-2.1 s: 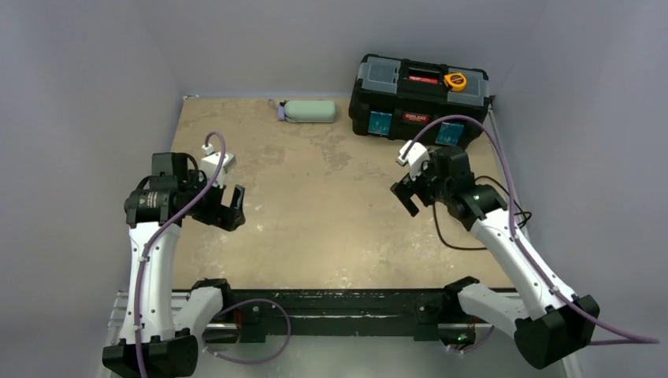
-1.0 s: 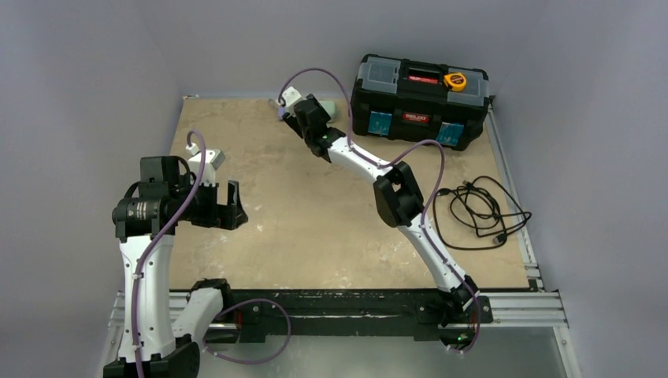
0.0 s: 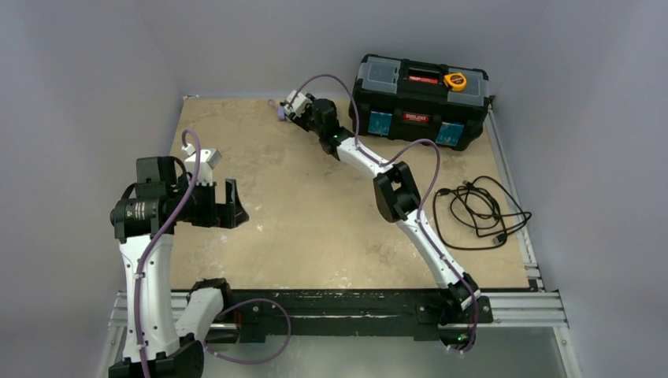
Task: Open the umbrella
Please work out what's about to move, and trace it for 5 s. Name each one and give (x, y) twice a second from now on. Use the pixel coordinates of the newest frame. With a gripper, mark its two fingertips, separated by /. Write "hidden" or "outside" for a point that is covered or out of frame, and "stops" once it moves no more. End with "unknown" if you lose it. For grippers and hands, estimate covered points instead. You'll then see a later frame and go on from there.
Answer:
pale green umbrella case: (309, 111) (309, 111) (309, 111) (309, 111) (310, 112) (309, 112) (306, 114) (304, 115) (303, 116) (301, 116) (289, 118)
folded lavender umbrella: (305, 111) (305, 111) (305, 111) (305, 111) (306, 113) (305, 113) (301, 113) (299, 114) (299, 115) (297, 115) (286, 116)
black toolbox: (420, 101) (420, 101) (420, 101) (424, 101) (446, 102) stops
yellow tape measure: (455, 80) (455, 80) (455, 80) (459, 80) (481, 80) stops
robot's left gripper: (218, 213)/(247, 216) (228, 195)/(255, 201) (232, 198)/(258, 202) (231, 198)/(257, 202) (232, 202)/(258, 206) (232, 206)/(258, 209) (231, 206)/(257, 209) (232, 200)/(258, 202) (229, 205)/(256, 209) stops
robot's right gripper: (298, 113)/(306, 104) (277, 133)/(289, 125) (303, 88)/(326, 90) (310, 100)/(334, 105) (340, 88)/(364, 95) (328, 86)/(347, 96) (313, 115)/(328, 123) (303, 130)/(322, 128) (313, 130)/(330, 113) (309, 133)/(325, 115) (302, 134)/(309, 123)

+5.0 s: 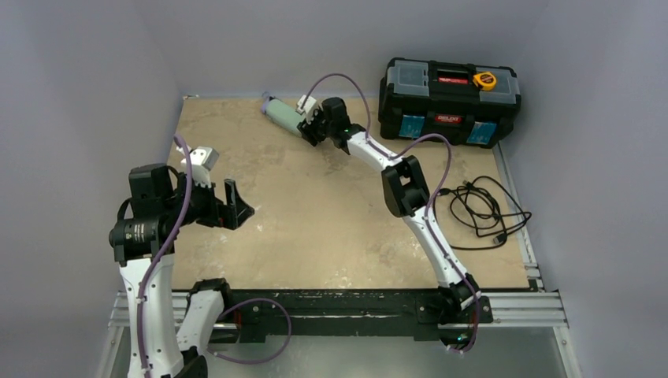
pale green umbrella case: (288, 118) (299, 149) (310, 179) (314, 183) (325, 196) (342, 208) (353, 211) (359, 213) stops
folded lavender umbrella: (285, 116) (296, 146) (308, 175) (311, 180) (321, 193) (339, 204) (350, 208) (356, 210) stops
robot's left gripper: (225, 203)/(253, 209) (226, 205)/(254, 212) (238, 204)/(262, 209) (234, 203)/(259, 221) (255, 207)/(269, 230) (295, 218)/(301, 231) (324, 210)/(330, 221) (332, 206)/(337, 214) (341, 200)/(344, 204) (351, 220)/(351, 220) (328, 203)/(334, 211)
robot's right gripper: (302, 134)/(309, 124) (318, 156)/(320, 153) (338, 208)/(348, 187) (300, 165)/(315, 149) (318, 201)/(326, 192) (339, 211)/(348, 206) (349, 212)/(357, 209) (353, 215)/(361, 211) stops

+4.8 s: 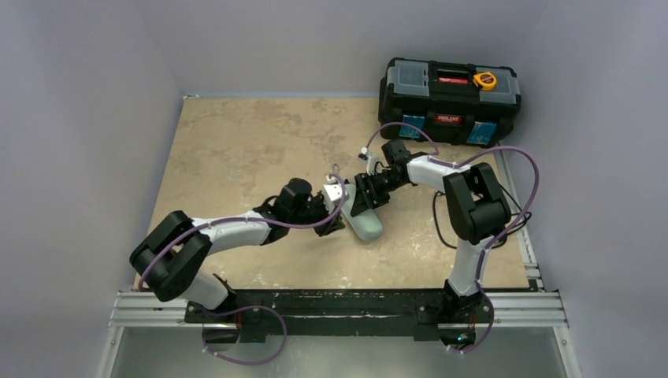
robot's left gripper: (342, 220)/(345, 225) (329, 207)/(335, 217) (342, 202)/(347, 211) (347, 207)/(347, 207) (349, 224)/(349, 224) (335, 229)/(335, 229) (336, 204)/(341, 214) (342, 207)/(345, 216) (340, 205)/(343, 213) (344, 207)/(344, 207) (345, 210)/(345, 210)
robot's right gripper: (353, 214)/(362, 212) (355, 217)/(363, 213) (356, 217)/(364, 214) (358, 216)/(366, 213) (352, 217)/(361, 217) (349, 207)/(358, 208) (350, 207)/(359, 207) (350, 207)/(359, 207) (350, 206)/(360, 206) (351, 206)/(360, 205) (350, 201)/(363, 201)

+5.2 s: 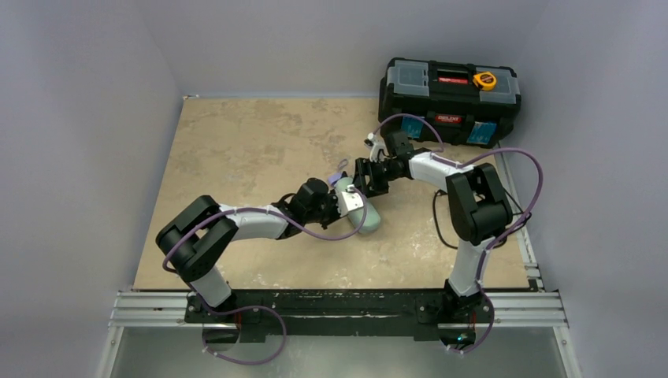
pale green umbrella case: (357, 205) (355, 205) (352, 201) (346, 197) (343, 195) (344, 197) (345, 199) (348, 196) stops
robot's left gripper: (344, 212)/(344, 212) (341, 215)/(341, 215) (348, 235)/(348, 235) (318, 210)/(318, 210) (317, 204)/(317, 204) (315, 206)/(315, 206) (315, 211)/(315, 211) (317, 197)/(317, 197) (318, 195)/(318, 195) (317, 207)/(317, 207) (320, 206)/(320, 206)
robot's right gripper: (349, 196)/(360, 196) (351, 199)/(355, 199) (350, 195)/(354, 196) (352, 193)/(366, 191) (339, 190)/(347, 182) (332, 189)/(335, 187) (332, 191)/(340, 183) (352, 198)/(350, 173) (346, 207)/(342, 186) (344, 200)/(343, 186) (339, 199)/(343, 187)

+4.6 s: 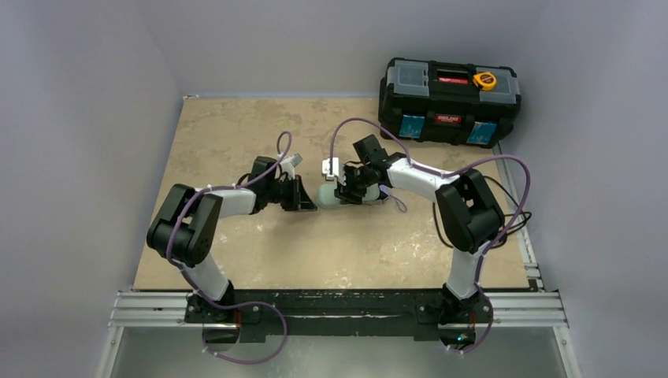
pale green umbrella case: (349, 193) (348, 193) (342, 196) (339, 197) (342, 194) (344, 192) (351, 197) (356, 202) stops
folded lavender umbrella: (354, 193) (353, 196) (347, 200) (344, 202) (347, 200) (349, 198) (355, 203) (359, 209) stops
robot's left gripper: (317, 209)/(317, 209) (322, 206)/(322, 206) (323, 203)/(324, 203) (310, 193)/(316, 191) (305, 206)/(311, 204) (315, 198)/(320, 201) (321, 197)/(324, 201) (332, 205)/(334, 208) (334, 206)/(336, 208) (341, 215)/(341, 215) (344, 219)/(349, 227)
robot's right gripper: (342, 200)/(342, 186) (337, 198)/(342, 187) (330, 196)/(340, 185) (330, 199)/(343, 184) (345, 201)/(350, 197) (350, 197)/(352, 195) (356, 201)/(357, 200) (361, 209)/(361, 209) stops

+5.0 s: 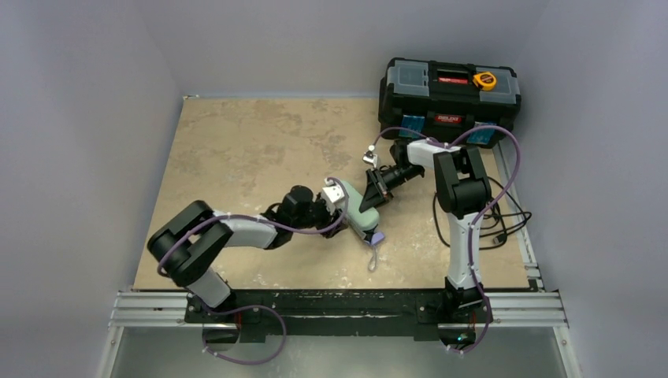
pale green umbrella case: (355, 206) (348, 209) (336, 212) (325, 213) (319, 214) (320, 215) (320, 215) (317, 215) (311, 213) stops
folded lavender umbrella: (359, 212) (355, 215) (342, 219) (333, 221) (330, 220) (331, 220) (331, 220) (330, 220) (327, 218) (325, 216) (327, 197)
robot's left gripper: (341, 215)/(347, 225) (307, 191)/(316, 200) (296, 189)/(307, 198) (290, 193)/(304, 200) (281, 191)/(294, 196) (273, 191)/(289, 196) (297, 195)/(315, 204) (294, 203)/(311, 207) (298, 213)/(307, 214) (294, 212)/(299, 212) (287, 194)/(291, 193)
robot's right gripper: (361, 211)/(362, 212) (360, 209)/(364, 209) (339, 224)/(343, 221) (321, 214)/(326, 207) (305, 219)/(311, 212) (307, 210)/(314, 197) (348, 207)/(355, 204) (328, 212)/(343, 207) (316, 209)/(334, 206) (320, 207)/(320, 207) (322, 189)/(323, 189)

